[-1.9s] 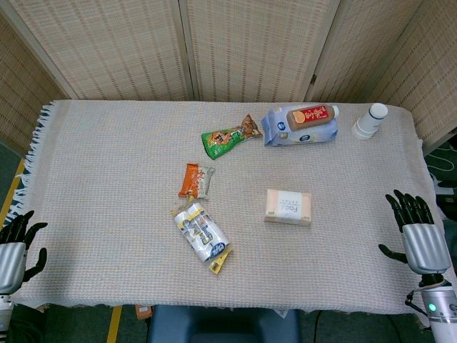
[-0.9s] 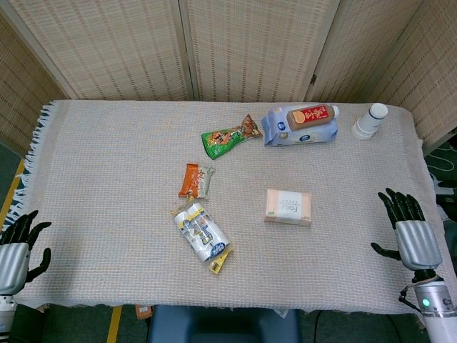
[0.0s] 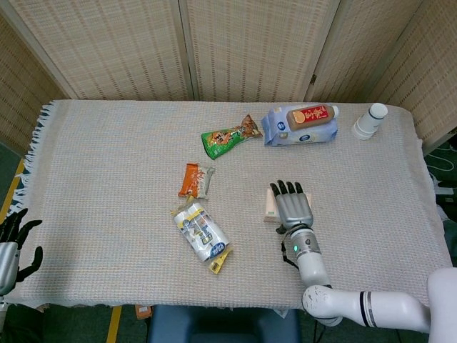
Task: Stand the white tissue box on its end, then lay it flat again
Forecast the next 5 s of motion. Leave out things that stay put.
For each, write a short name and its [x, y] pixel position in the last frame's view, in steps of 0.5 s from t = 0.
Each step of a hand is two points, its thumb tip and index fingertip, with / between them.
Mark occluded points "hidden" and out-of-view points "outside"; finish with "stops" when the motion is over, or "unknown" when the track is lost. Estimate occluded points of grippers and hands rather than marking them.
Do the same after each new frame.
white and peach tissue box: [288, 207] [288, 207] [288, 209] [283, 208] [269, 198] [284, 191] [288, 200] [290, 205] [294, 206] [297, 207] [298, 208]
right robot hand: [277, 229]/[271, 184] [279, 222]/[276, 177] [275, 222]/[272, 186] [269, 219]/[269, 188] [261, 208]/[266, 175] [285, 201]/[294, 166] [290, 211]/[297, 177] [291, 214]/[298, 182] [296, 217]/[303, 185] [301, 219]/[307, 187] [302, 222]/[307, 185]

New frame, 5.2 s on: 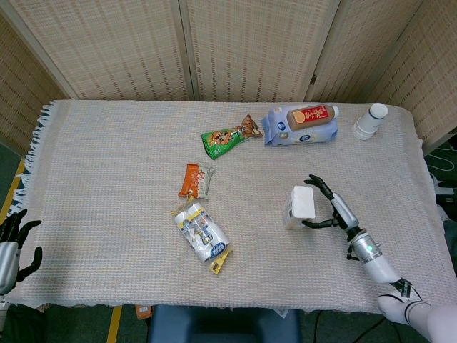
white and peach tissue box: [298, 208] [298, 208] [298, 208] [298, 208] [298, 208] [298, 208] [298, 207] [298, 208] [287, 189] [284, 180] [283, 187]
left robot hand: [39, 247]/[41, 222] [39, 247]/[41, 222] [37, 247]/[39, 222] [33, 246]/[34, 221] stops
right robot hand: [303, 222]/[305, 182] [308, 221]/[314, 170] [311, 210]/[313, 156] [302, 222]/[296, 169] [308, 221]/[303, 172] [303, 220]/[299, 173] [302, 217]/[298, 179] [301, 216]/[300, 184] [293, 202]/[296, 168] [300, 194]/[305, 161] [302, 201]/[307, 169]

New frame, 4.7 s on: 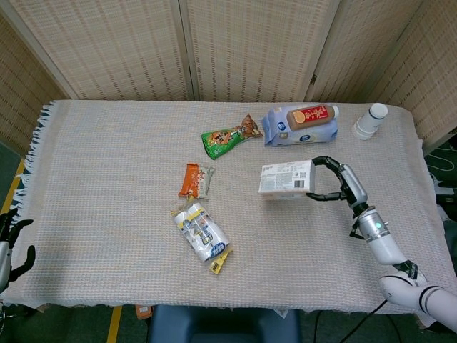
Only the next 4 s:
white and peach tissue box: [287, 179] [281, 192] [279, 201] [286, 205] [291, 206] [294, 204] stops
right robot hand: [307, 194]/[313, 161] [299, 205]/[303, 174] [297, 213]/[300, 183] [305, 217]/[306, 188] [310, 218]/[310, 189] [314, 217]/[314, 187] [320, 219]/[321, 182] [343, 222]/[351, 173] [373, 224]/[387, 173]

